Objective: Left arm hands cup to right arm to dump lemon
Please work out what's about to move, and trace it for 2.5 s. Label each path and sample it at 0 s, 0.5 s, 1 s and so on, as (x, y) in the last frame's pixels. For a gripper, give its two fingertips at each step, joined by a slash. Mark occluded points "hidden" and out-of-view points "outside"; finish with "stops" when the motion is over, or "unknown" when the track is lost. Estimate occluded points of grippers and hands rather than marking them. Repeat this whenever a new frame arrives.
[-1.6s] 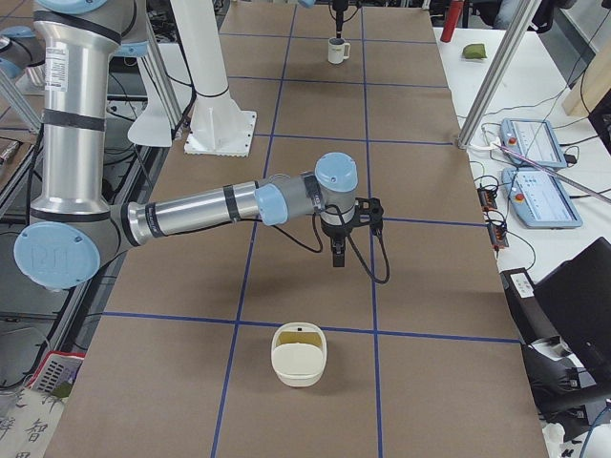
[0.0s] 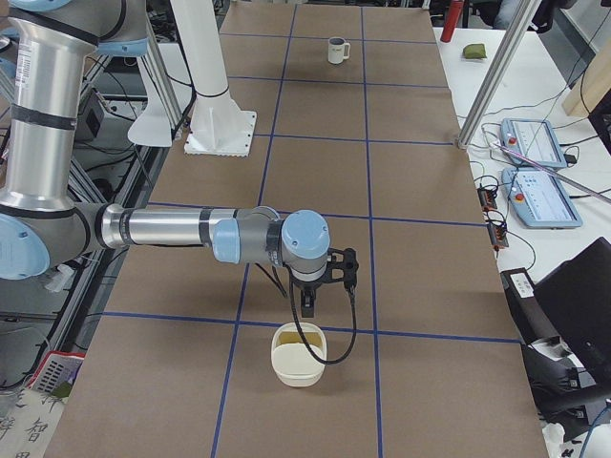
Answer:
robot's right gripper: (310, 274)/(310, 308) (311, 274)/(310, 308) (311, 276)/(310, 310) (309, 287)/(308, 322) (311, 287)/(309, 321) (312, 284)/(311, 318)

